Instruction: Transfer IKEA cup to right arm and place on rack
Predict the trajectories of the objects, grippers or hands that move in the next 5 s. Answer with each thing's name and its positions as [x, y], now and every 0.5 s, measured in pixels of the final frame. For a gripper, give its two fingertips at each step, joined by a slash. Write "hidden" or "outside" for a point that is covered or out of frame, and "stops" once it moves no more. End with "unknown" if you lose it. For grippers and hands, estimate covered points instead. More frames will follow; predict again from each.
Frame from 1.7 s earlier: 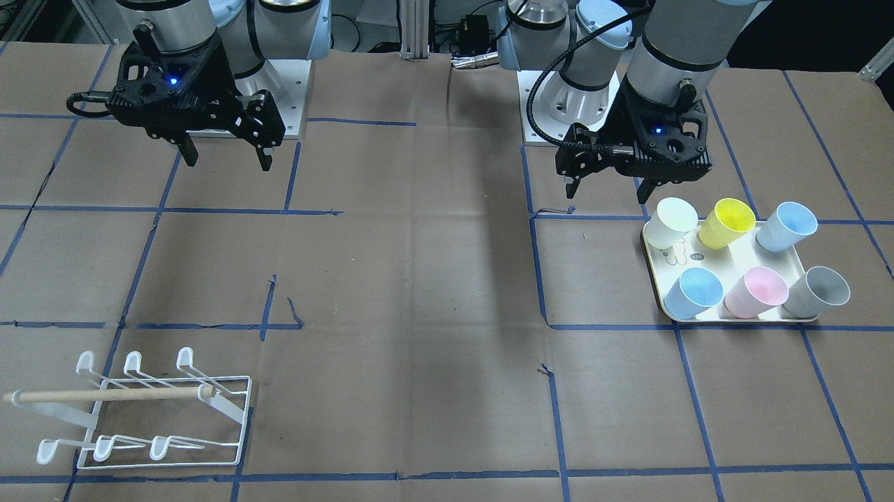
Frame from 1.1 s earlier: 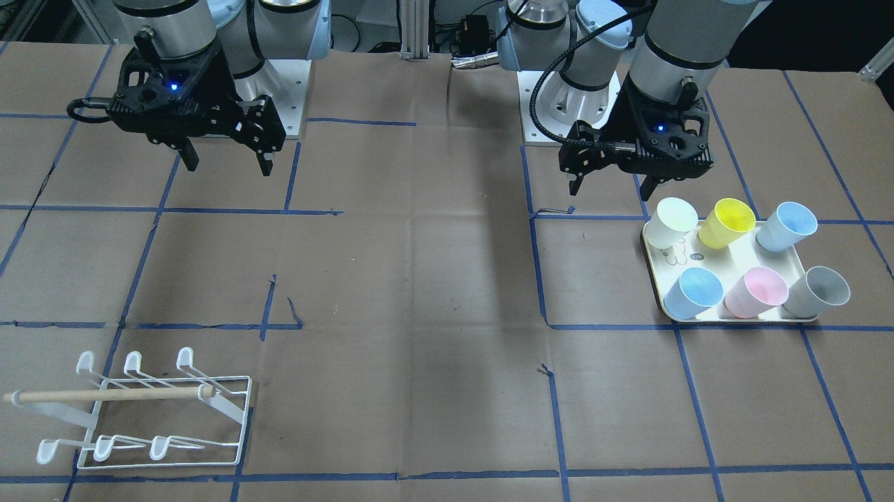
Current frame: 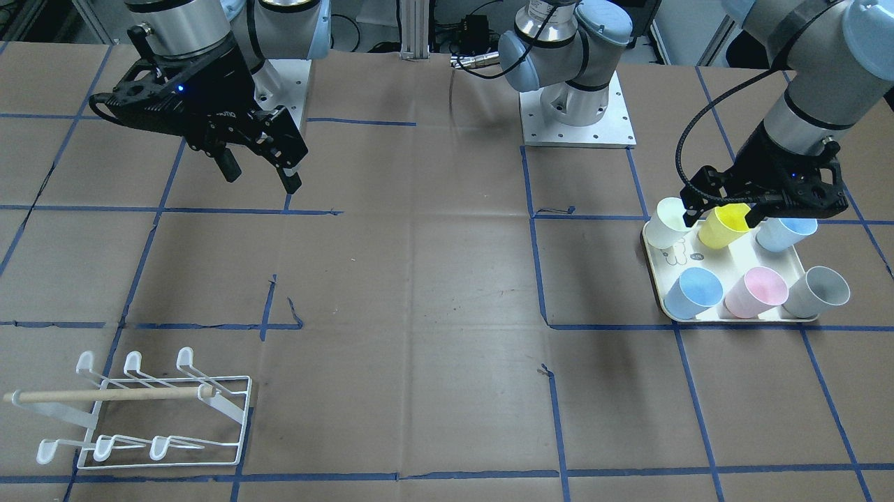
light blue cup: [693, 293] [693, 293] [693, 293] [693, 293] [694, 292] [728, 278] [755, 266] [709, 284] [663, 301] [603, 296] [531, 271]
robot's left gripper: [743, 222]/[686, 222] [726, 257]/[674, 257] [703, 280]/[655, 281] [697, 281]/[652, 282] [686, 285]/[667, 285] [697, 285]/[696, 285] [738, 254]/[737, 254] [721, 256]/[720, 255] [676, 275]/[675, 274] [589, 281]/[587, 280] [516, 251]/[515, 250]
robot's right gripper: [292, 189]/[237, 179] [310, 213]/[276, 200] [321, 225]/[300, 218] [334, 225]/[321, 223] [336, 239]/[324, 237] [336, 239]/[324, 238] [342, 233]/[329, 238] [366, 224]/[353, 235] [381, 223]/[368, 233] [380, 223]/[367, 234] [375, 217]/[370, 231]

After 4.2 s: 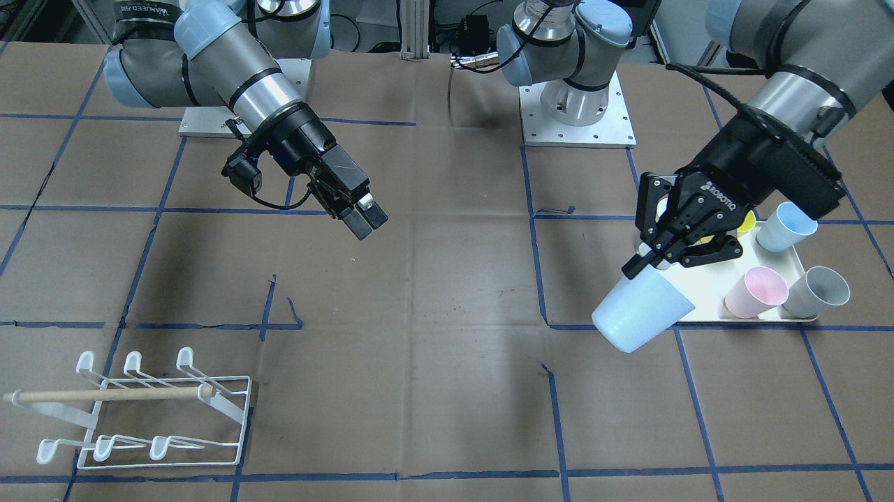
light blue cup: [641, 310] [569, 284] [498, 259] [470, 243] [441, 227] [434, 223] stops
robot's left gripper: [633, 278]/[631, 277] [554, 274]/[553, 273] [486, 230]/[485, 229] [451, 210]/[451, 208] [434, 200]/[434, 199] [434, 199]/[433, 198] [434, 199]/[433, 197] [434, 198]/[433, 197] [434, 197]/[433, 196] [434, 197]/[434, 196] [439, 203]/[433, 192]
robot's right gripper: [381, 224]/[367, 234] [379, 219]/[367, 233] [374, 226]/[374, 236] [384, 241]/[384, 247] [403, 253]/[401, 256] [407, 251]/[405, 254] [417, 245]/[414, 249] [424, 238]/[421, 243] [431, 235]/[427, 240] stops

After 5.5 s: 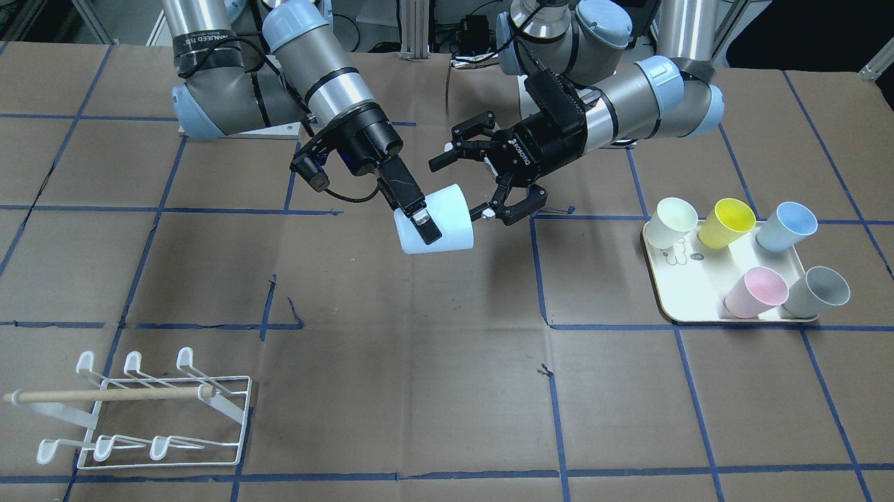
light blue cup: [436, 220] [384, 247] [331, 274] [259, 306] [182, 352] [142, 414] [124, 451] [147, 442] [162, 443] [171, 449] [178, 454]
robot's left gripper: [461, 220]/[432, 169] [513, 232]/[473, 181] [556, 267]/[507, 211] [637, 329]/[565, 285] [657, 287]/[589, 276] [649, 202]/[587, 204] [674, 178]/[613, 180] [722, 157]/[669, 160] [716, 163]/[666, 167] [691, 196]/[645, 199] [678, 218]/[634, 219]
robot's right gripper: [433, 240]/[430, 244] [414, 253]/[412, 258] [344, 284]/[322, 300] [261, 320]/[213, 338] [148, 389]/[87, 399] [130, 447]/[66, 458] [152, 466]/[90, 478] [176, 455]/[119, 467] [184, 447]/[121, 460] [185, 442]/[107, 458] [193, 429]/[110, 448]

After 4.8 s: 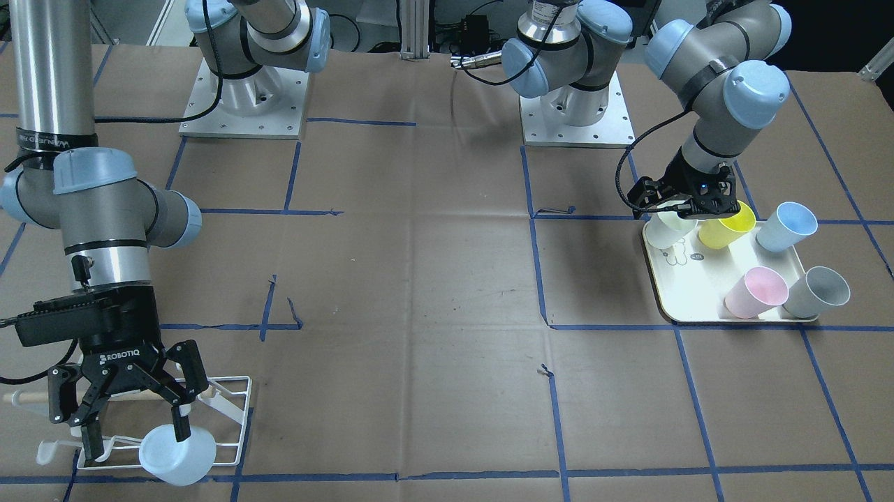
white cup: [670, 223] [670, 223] [670, 223] [692, 226] [720, 230] [732, 245] [725, 274] [668, 297] [596, 319] [534, 316] [479, 293]
robot's left gripper: [682, 211]/[637, 213] [677, 219]/[634, 220] [670, 220]/[640, 221] [668, 223]/[667, 223] [701, 223]/[700, 223] [737, 225]/[735, 225] [725, 250]/[723, 250] [668, 274]/[667, 273] [581, 295]/[580, 293] [516, 290]/[514, 288] [478, 265]/[477, 263]
robot's right gripper: [180, 438]/[99, 455] [218, 409]/[140, 430] [239, 342]/[181, 366] [316, 290]/[276, 312] [349, 266]/[325, 284] [343, 242]/[331, 259] [336, 224]/[327, 242] [332, 222]/[327, 239] [331, 224]/[331, 239] [334, 233]/[337, 243] [336, 257]/[347, 257]

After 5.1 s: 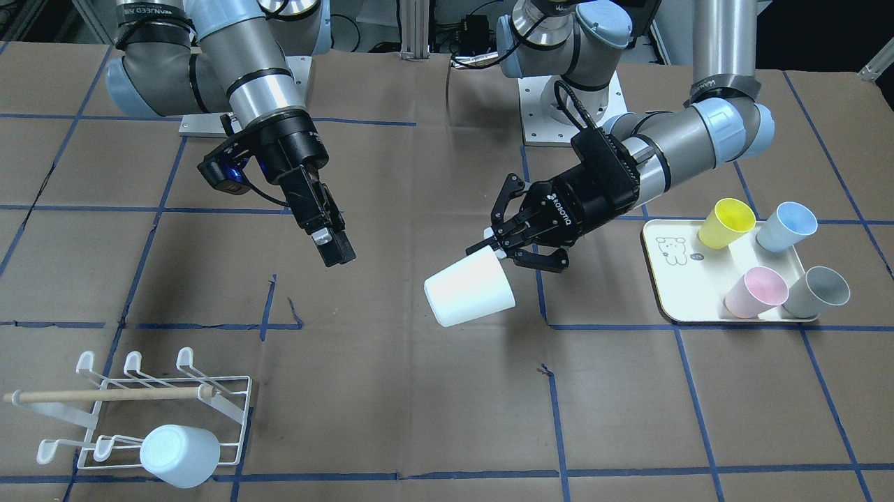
white cup: [469, 289] [455, 282] [440, 275] [432, 272] stops
robot's left gripper: [472, 261]/[471, 259] [448, 250]/[448, 249] [434, 244]/[433, 242] [433, 243]/[432, 242] [433, 243]/[432, 241] [433, 241]/[432, 239] [433, 241]/[432, 239] [433, 241]/[432, 239] [434, 241]/[433, 239] [434, 242]/[432, 238] [442, 255]/[429, 227]
robot's right gripper: [336, 261]/[348, 259] [343, 269]/[355, 266] [365, 275]/[376, 269] [369, 278]/[381, 270] [381, 284]/[392, 273] [385, 285]/[396, 275] [406, 291]/[415, 280] [417, 289]/[424, 278] [422, 290]/[428, 280] stops

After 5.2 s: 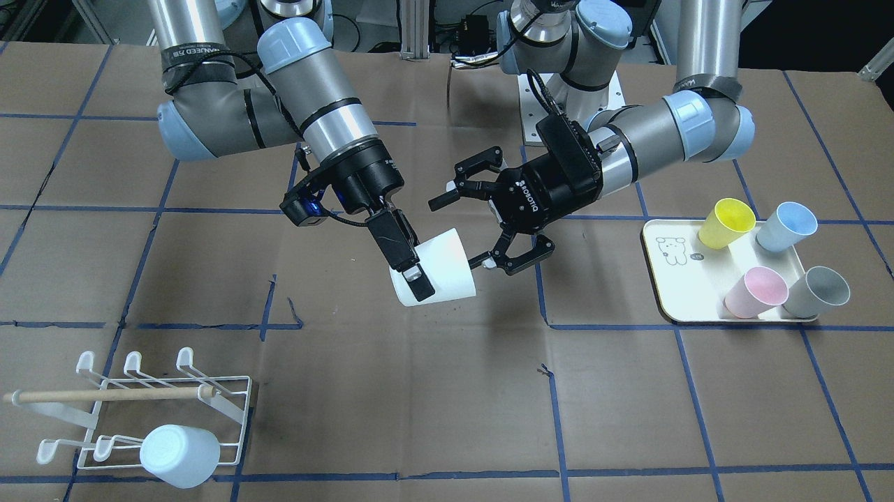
white cup: [433, 269] [382, 290] [332, 311] [253, 342] [141, 385] [49, 424] [36, 448] [23, 471] [28, 465] [47, 456] [66, 449]
robot's left gripper: [454, 264]/[429, 215] [525, 288]/[485, 226] [590, 331]/[537, 271] [659, 398]/[589, 364] [657, 389]/[590, 384] [648, 307]/[583, 307] [667, 243]/[600, 245] [655, 209]/[590, 212] stops
robot's right gripper: [427, 295]/[430, 286] [412, 304]/[415, 296] [343, 332]/[333, 331] [261, 353]/[225, 360] [135, 396]/[78, 403] [33, 468]/outside outside [29, 494]/outside [45, 479]/outside [54, 470]/outside [60, 460]/outside

